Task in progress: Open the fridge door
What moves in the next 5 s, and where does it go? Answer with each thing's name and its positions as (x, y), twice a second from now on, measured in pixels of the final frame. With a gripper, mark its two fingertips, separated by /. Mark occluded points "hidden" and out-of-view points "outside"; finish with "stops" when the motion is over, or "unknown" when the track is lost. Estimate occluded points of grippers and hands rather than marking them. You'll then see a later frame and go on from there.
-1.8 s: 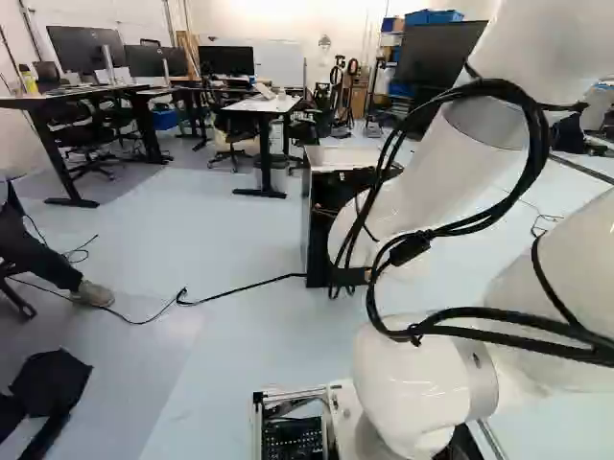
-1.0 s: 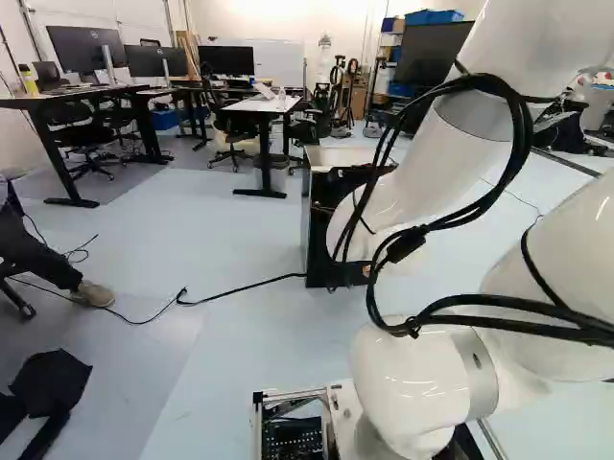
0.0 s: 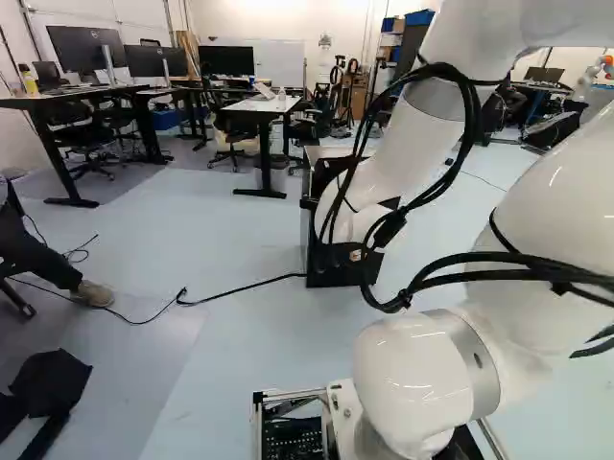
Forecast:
black robot gripper: (353, 179)/(390, 190) (345, 179)/(378, 192) (336, 178)/(365, 194) (326, 179)/(352, 196) (317, 180)/(339, 198) (310, 181)/(328, 199) (306, 181)/(321, 199) (304, 180)/(317, 199) (302, 181)/(313, 198) stops

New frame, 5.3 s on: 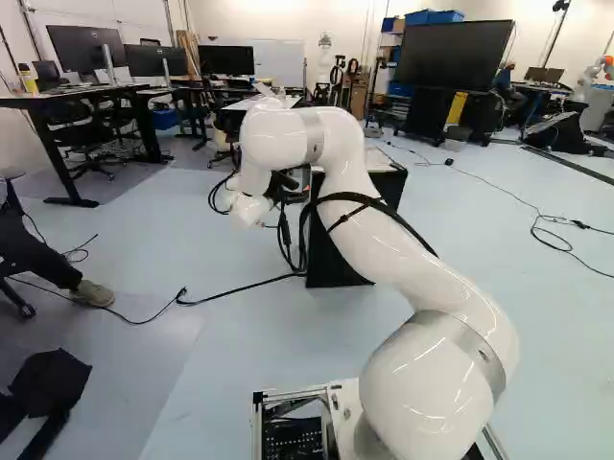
black mini fridge door: (348, 230) (348, 230) (348, 230) (348, 230) (348, 230) (348, 230) (349, 231) (350, 234) (351, 237) (353, 239) (356, 243)
black robot gripper: (299, 185)/(311, 196) (306, 185)/(317, 195) (316, 184)/(325, 194) (319, 183)/(328, 193) (320, 181)/(329, 191) (321, 180)/(330, 189) (323, 178)/(332, 188) (329, 179)/(338, 189) (334, 180)/(343, 190) (337, 182)/(346, 191) (345, 187)/(352, 199)

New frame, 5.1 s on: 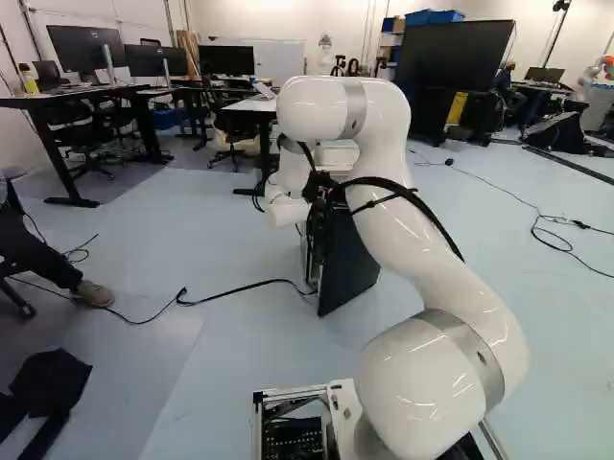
black mini fridge door: (357, 243) (368, 248) (379, 252) (388, 255) stops
black robot gripper: (347, 189)/(354, 201) (363, 202)/(367, 219) (379, 215)/(380, 238) (392, 227)/(391, 253) (394, 229)/(391, 255) (393, 227)/(390, 252) (393, 223)/(390, 249) (392, 221)/(389, 247) (392, 220)/(388, 245) (393, 219)/(389, 244) (398, 218)/(393, 243)

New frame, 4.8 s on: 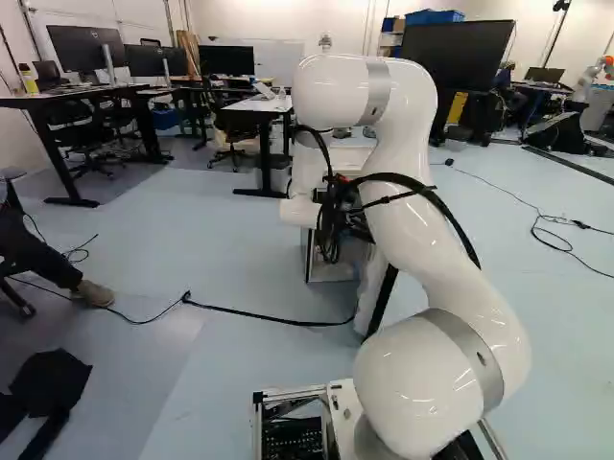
black mini fridge door: (389, 255) (394, 256) (399, 256) (406, 257) (413, 257) (418, 256) stops
black power cable: (184, 300) (188, 301) (192, 301) (198, 303) (207, 307) (214, 311) stops
black robot gripper: (393, 218)/(390, 243) (405, 218)/(399, 243) (416, 218)/(409, 242) (430, 218)/(421, 241) (446, 215)/(437, 237) (461, 212)/(453, 234) (457, 211)/(450, 232) (444, 207)/(440, 230) (431, 202)/(432, 227) (417, 199)/(422, 224) (405, 196)/(414, 222)

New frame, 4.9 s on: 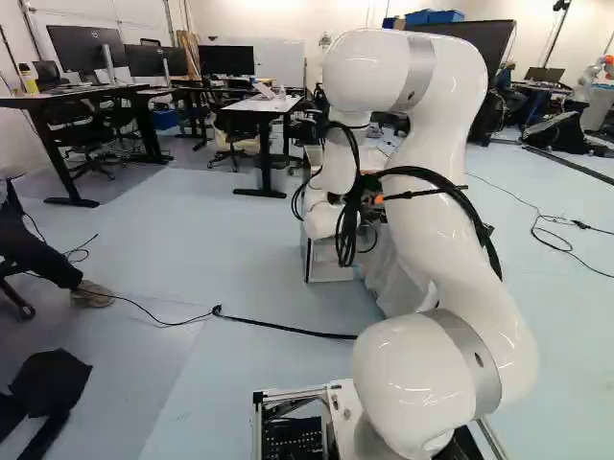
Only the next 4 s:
black robot gripper: (407, 196)/(415, 222) (397, 195)/(408, 221) (396, 194)/(409, 219) (396, 190)/(412, 216) (397, 185)/(417, 209) (398, 180)/(425, 201) (396, 178)/(430, 195) (387, 179)/(426, 190) (376, 184)/(417, 190)

